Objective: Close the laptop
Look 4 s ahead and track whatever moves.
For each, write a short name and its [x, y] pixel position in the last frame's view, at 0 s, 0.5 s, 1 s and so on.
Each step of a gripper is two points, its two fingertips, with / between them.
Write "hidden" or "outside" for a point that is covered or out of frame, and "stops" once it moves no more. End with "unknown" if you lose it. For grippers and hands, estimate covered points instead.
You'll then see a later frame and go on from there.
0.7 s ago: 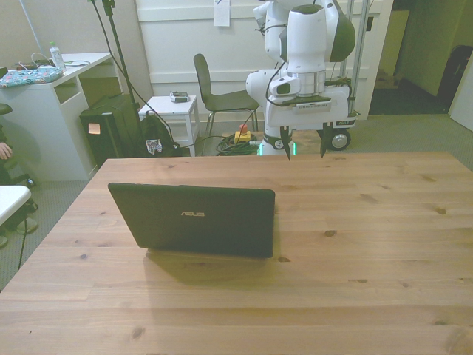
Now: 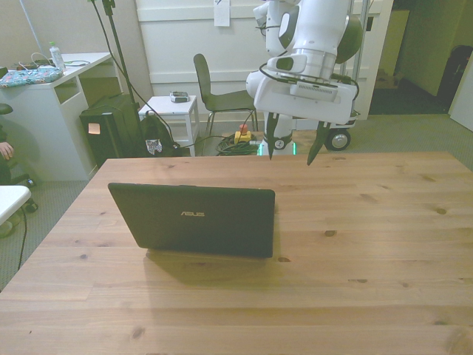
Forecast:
black ASUS laptop: [197, 220] [197, 220] [197, 220] [197, 220] [198, 219] [198, 218] [199, 217] [204, 209] [209, 211]
gripper: [274, 156]/[309, 162] [241, 145]/[287, 156] [204, 156]/[257, 165] [182, 197]/[232, 203] [185, 203]/[233, 208] [191, 207]/[222, 210] [197, 201]/[210, 202] [231, 183]/[231, 183] [244, 175]/[244, 175]

